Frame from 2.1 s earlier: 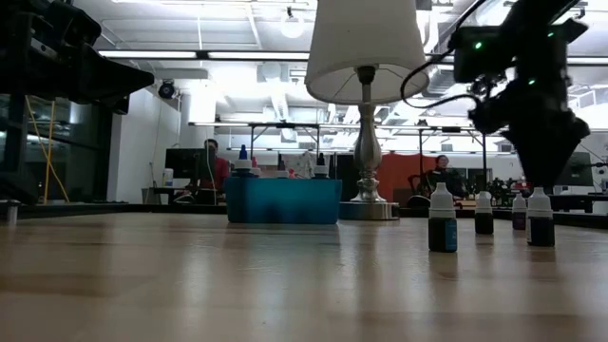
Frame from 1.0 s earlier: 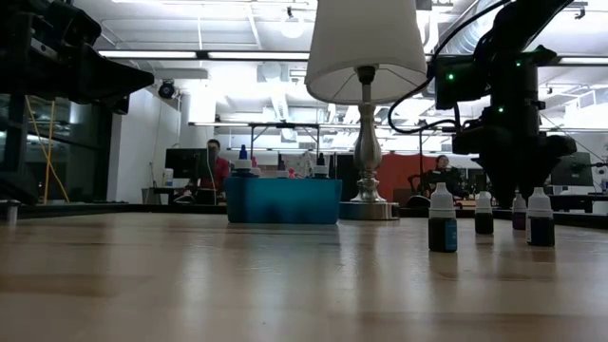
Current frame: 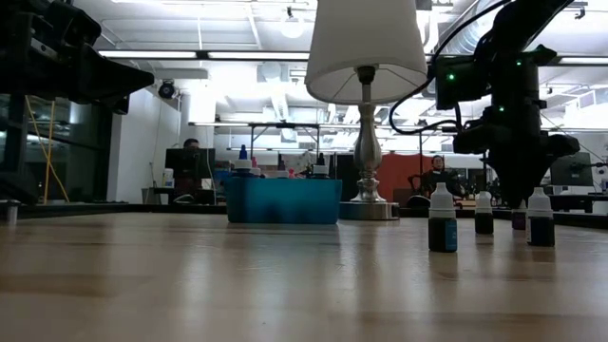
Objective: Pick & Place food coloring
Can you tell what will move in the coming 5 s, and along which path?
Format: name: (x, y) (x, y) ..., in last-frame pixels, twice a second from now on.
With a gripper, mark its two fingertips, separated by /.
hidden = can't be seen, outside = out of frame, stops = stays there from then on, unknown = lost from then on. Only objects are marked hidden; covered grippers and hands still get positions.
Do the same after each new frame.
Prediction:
red food coloring bottle: (519, 212) (494, 190) (457, 175) (402, 170) (347, 165) (328, 171) hidden hidden hidden hidden hidden
robot's right gripper: (516, 209)/(521, 209) (509, 203)/(513, 203) (448, 138)/(451, 139) (383, 119)/(384, 121) (340, 147)/(343, 148) (324, 157)/(329, 158) (322, 181)/(327, 182) (323, 187)/(328, 188) (322, 191)/(328, 192) (316, 189)/(329, 192) (305, 176)/(319, 180)

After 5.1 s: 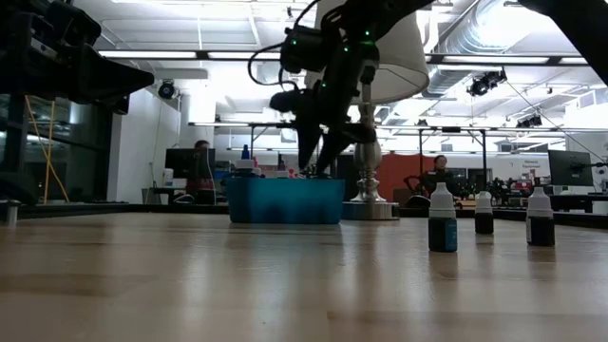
green food coloring bottle: (484, 214) (484, 214) (484, 214) (484, 214) (484, 214) (484, 214) (484, 214) (485, 214) (459, 191) (368, 144) (306, 124)
robot's right gripper: (302, 170)/(316, 174) (316, 134)/(329, 141) (420, 111)/(423, 121) (508, 167)/(510, 170) (474, 179)/(482, 181) (476, 208)/(485, 207) (481, 213)/(487, 213) (482, 213)/(485, 213) (457, 189)/(459, 190) (369, 112)/(370, 116) (291, 123)/(293, 124)

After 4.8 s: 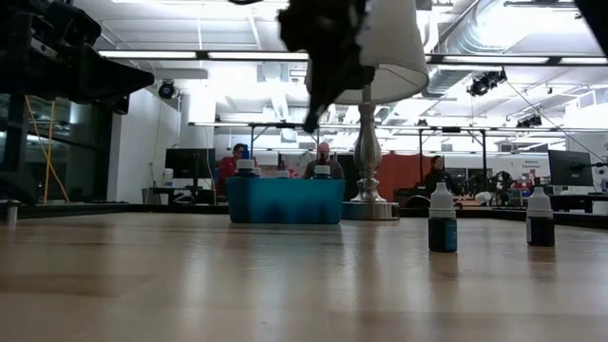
green food coloring bottle: (313, 116) (294, 135) (274, 155) (270, 171) hidden hidden hidden hidden hidden hidden hidden
robot's right gripper: (314, 112)/(316, 115) (273, 133)/(275, 133) (274, 153)/(276, 152) (268, 169)/(271, 169) (272, 176)/(277, 177) (274, 188)/(278, 188) (270, 183)/(275, 183) (267, 180)/(271, 180) (271, 192)/(275, 193) (276, 200)/(280, 200) (271, 199)/(279, 200)

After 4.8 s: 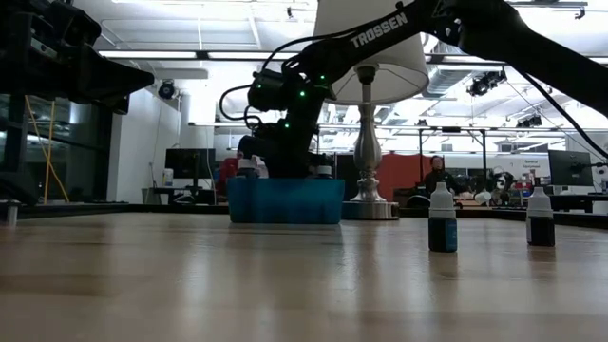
robot's right gripper: (273, 200)/(279, 200) (268, 199)/(279, 200) (256, 194)/(270, 196) (248, 184)/(263, 186) (235, 162)/(248, 164) (202, 121)/(216, 128) (239, 105)/(247, 114) (331, 88)/(331, 101) (403, 61)/(395, 77) (562, 104)/(527, 118) (573, 183)/(540, 188)

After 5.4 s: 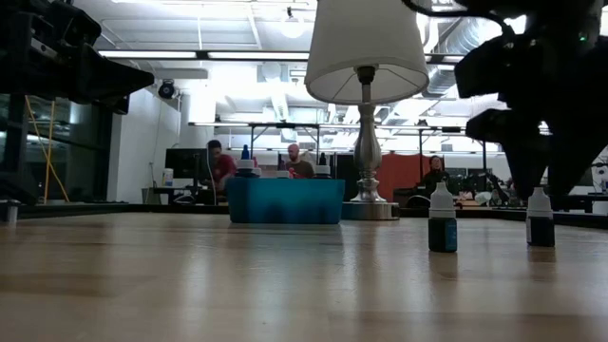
dark blue food coloring bottle: (540, 218) (540, 218) (540, 218) (494, 180) (448, 142) (403, 105) (314, 119) (270, 132) (282, 142) hidden hidden
robot's right gripper: (551, 198)/(522, 200) (551, 208)/(526, 210) (547, 208)/(530, 210) (543, 208)/(533, 209) (513, 163)/(504, 167) (404, 92)/(402, 97) (272, 110)/(275, 113) (269, 125)/(273, 127) (274, 156)/(279, 158) (274, 183)/(280, 184) (276, 187)/(283, 188)

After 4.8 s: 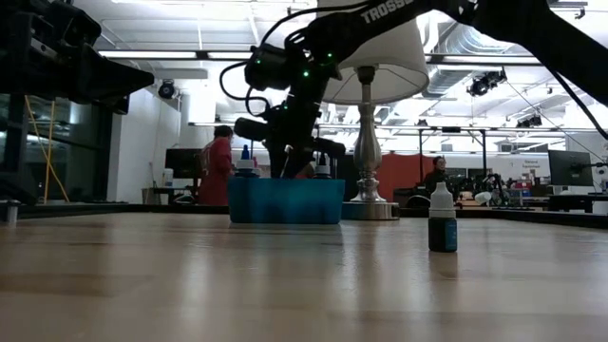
robot's right gripper: (274, 186)/(280, 187) (276, 187)/(283, 188) (271, 186)/(284, 188) (263, 172)/(279, 177) (259, 140)/(274, 146) (296, 86)/(306, 97) (402, 49)/(401, 69) outside outside outside outside

